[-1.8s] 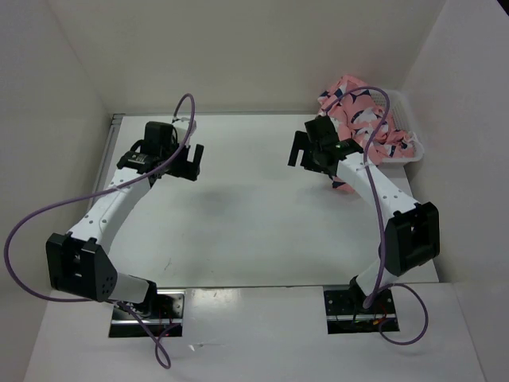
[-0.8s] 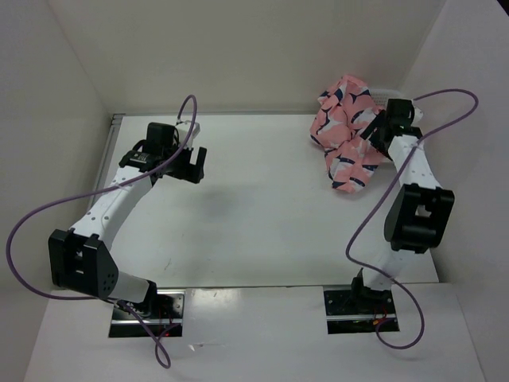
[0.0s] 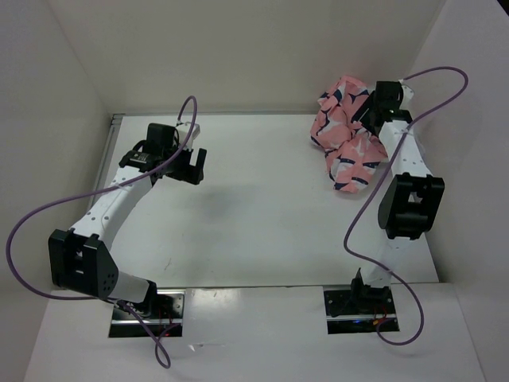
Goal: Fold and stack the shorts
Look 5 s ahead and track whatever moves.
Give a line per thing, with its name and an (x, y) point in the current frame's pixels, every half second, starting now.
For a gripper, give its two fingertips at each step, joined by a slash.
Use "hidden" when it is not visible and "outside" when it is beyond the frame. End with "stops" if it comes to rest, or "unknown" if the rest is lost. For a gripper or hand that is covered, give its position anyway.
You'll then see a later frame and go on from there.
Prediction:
pink shark-print shorts: (355, 134) (355, 132) (317, 88) (227, 196) (224, 189) (224, 189) (226, 184) (234, 124) (255, 141) (263, 165) (263, 169)
robot's left gripper: (179, 169)/(202, 177) (178, 170)/(202, 178) (166, 157)/(191, 162) (132, 118)/(162, 121) (168, 182)/(187, 185) (181, 216)/(201, 222) (191, 209)/(191, 209) (176, 117)/(176, 117) (163, 108)/(170, 111) (170, 178)/(186, 182) (174, 196)/(192, 197)
robot's right gripper: (360, 120)/(376, 132) (359, 132)/(359, 132) (343, 1)/(343, 1) (207, 152)/(229, 154) (254, 179)/(262, 180) (242, 218)/(260, 218) (252, 210)/(253, 210) (276, 113)/(276, 113) (318, 116)/(325, 119) (314, 172)/(324, 177) (296, 217)/(311, 227)

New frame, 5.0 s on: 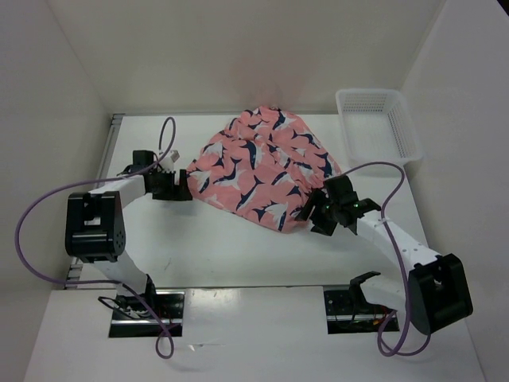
pink shark-print shorts: (263, 169) (263, 169) (263, 169) (263, 169) (263, 167) (265, 151) (278, 118) (244, 155) (240, 184) (240, 188) (237, 161)
robot's left gripper: (173, 197)/(192, 198) (182, 185)/(182, 185) (180, 186)/(180, 186) (178, 185)/(178, 185) (179, 186)/(179, 186) (173, 144)/(173, 144) (129, 51)/(129, 51) (91, 47)/(91, 47) (152, 99)/(152, 99) (161, 117)/(161, 117) (150, 92)/(150, 92)
robot's right gripper: (296, 219)/(311, 229) (296, 222)/(310, 232) (305, 221)/(305, 221) (298, 224)/(305, 235) (297, 221)/(302, 228) (317, 157)/(317, 157) (358, 105)/(358, 105) (367, 132)/(367, 132) (315, 157)/(315, 157) (300, 142)/(300, 142) (294, 115)/(294, 115)

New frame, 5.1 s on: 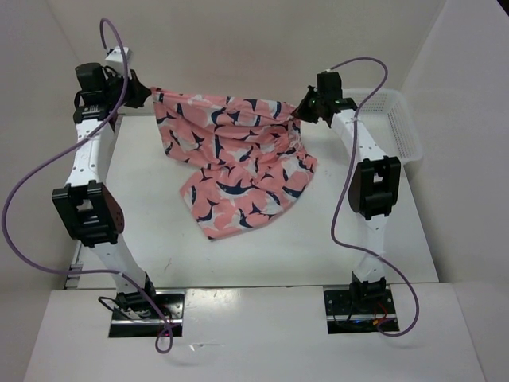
pink shark-print shorts: (237, 158) (240, 169) (252, 181) (256, 190) (258, 194) (258, 197) (262, 197) (263, 197) (262, 198) (236, 202) (219, 204)
robot's left gripper: (150, 91)/(150, 91) (161, 124)/(161, 124) (180, 166)/(180, 166) (188, 198)/(188, 198) (188, 201)/(196, 208) (210, 186)/(213, 188) (208, 201)/(214, 202) (205, 194)/(217, 197) (199, 216)/(215, 219) (199, 197)/(215, 200) (198, 186)/(214, 189)
robot's right gripper: (294, 115)/(294, 115) (297, 138)/(297, 138) (315, 141)/(315, 141) (328, 173)/(328, 173) (338, 183)/(342, 186) (312, 181)/(312, 181) (320, 192)/(324, 195) (331, 174)/(350, 190) (326, 188)/(337, 197) (315, 195)/(315, 195) (285, 196)/(304, 207)

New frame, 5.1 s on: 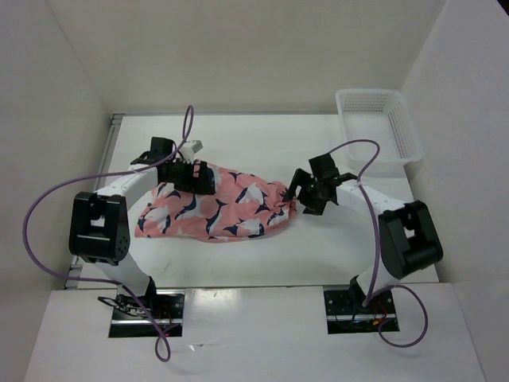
pink shark-print shorts: (215, 205) (212, 204) (224, 199) (251, 188) (263, 185) (257, 183) (244, 187) (240, 191) (238, 195) stops
robot's left gripper: (198, 189)/(214, 192) (197, 192)/(213, 195) (197, 192)/(213, 195) (206, 190)/(221, 194) (221, 201)/(235, 206) (226, 188)/(239, 194) (196, 192)/(209, 193) (192, 202)/(205, 203) (194, 200)/(206, 201) (175, 196)/(189, 194) (201, 179)/(207, 180)
robot's right gripper: (284, 201)/(303, 211) (283, 208)/(290, 211) (296, 186)/(296, 186) (322, 171)/(322, 171) (322, 160)/(322, 160) (285, 144)/(285, 144) (270, 147)/(270, 147) (239, 159)/(239, 159) (216, 177)/(216, 177) (204, 169)/(210, 169) (247, 165)/(247, 165)

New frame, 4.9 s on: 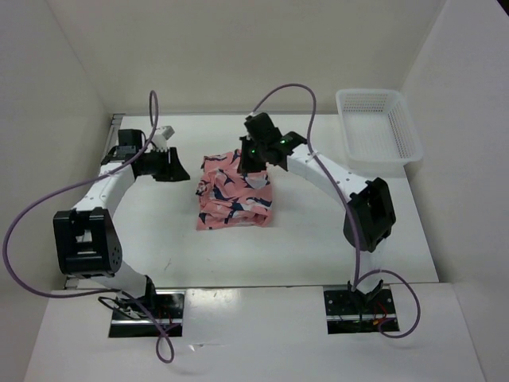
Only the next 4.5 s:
pink shark-print shorts: (235, 193) (237, 190) (240, 186) stops
robot's left gripper: (183, 177)/(191, 178) (214, 189)/(219, 191) (206, 200)/(211, 200) (212, 177)/(216, 179) (214, 189)/(218, 189) (213, 183)/(218, 184) (212, 188)/(216, 189) (206, 173)/(212, 175) (195, 163)/(209, 168) unknown
robot's right gripper: (238, 171)/(238, 171) (249, 174)/(249, 174) (258, 170)/(260, 170) (257, 167)/(257, 167) (263, 211)/(263, 211) (259, 192)/(259, 192) (235, 200)/(235, 200) (220, 179)/(244, 180) (312, 137)/(337, 148) unknown

